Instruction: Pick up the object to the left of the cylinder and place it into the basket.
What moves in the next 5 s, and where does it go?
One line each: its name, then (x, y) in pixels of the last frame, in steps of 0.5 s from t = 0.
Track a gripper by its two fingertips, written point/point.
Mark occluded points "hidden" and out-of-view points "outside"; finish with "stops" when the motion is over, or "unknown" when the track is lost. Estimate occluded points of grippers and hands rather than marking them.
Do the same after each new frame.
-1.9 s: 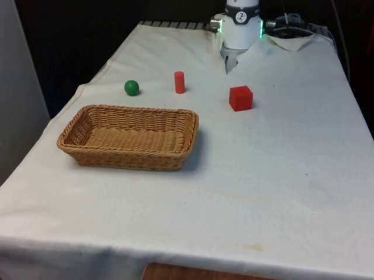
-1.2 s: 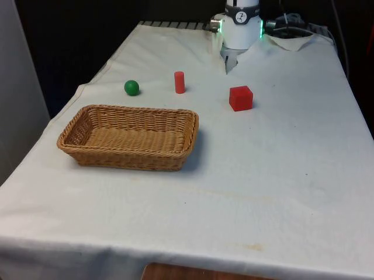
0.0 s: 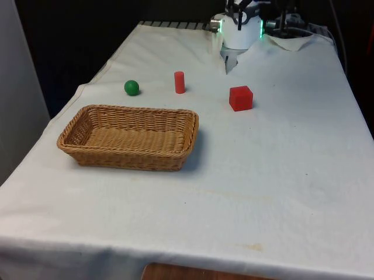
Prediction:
red cube: (241, 99) (241, 99) (241, 99) (241, 99) (241, 99) (241, 99) (241, 99) (241, 99) (240, 99) (240, 94) (243, 82)
black two-finger gripper: (240, 29)/(281, 30) (240, 44)/(279, 45) (239, 60)/(276, 60) (233, 75)/(269, 74) (228, 87)/(262, 86) (224, 95)/(257, 94) (223, 97)/(255, 96) (225, 98)/(253, 97) (228, 99)/(251, 97) (230, 94)/(250, 92) (231, 84)/(253, 81)

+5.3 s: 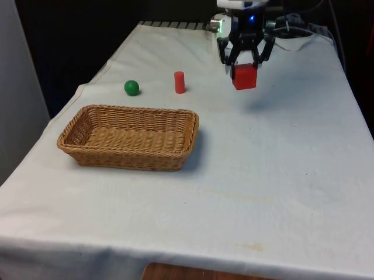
red cube: (244, 76) (240, 72) (224, 70) (208, 70) (189, 77) (171, 91) (151, 105) (142, 118) (138, 129) (136, 135) (136, 135)
black two-finger gripper: (233, 78)/(255, 75) (228, 73)/(251, 71) (212, 72)/(236, 70) (195, 72)/(221, 72) (176, 79)/(202, 80) (157, 92)/(184, 93) (138, 107)/(165, 108) (126, 117)/(157, 118) (119, 123)/(157, 124) (114, 125)/(156, 125) (111, 116)/(154, 116)

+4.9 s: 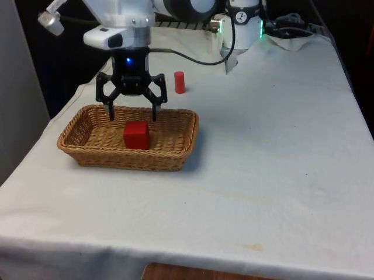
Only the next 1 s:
black two-finger gripper: (112, 120)/(154, 120) (108, 103)/(152, 104) (107, 91)/(152, 91)

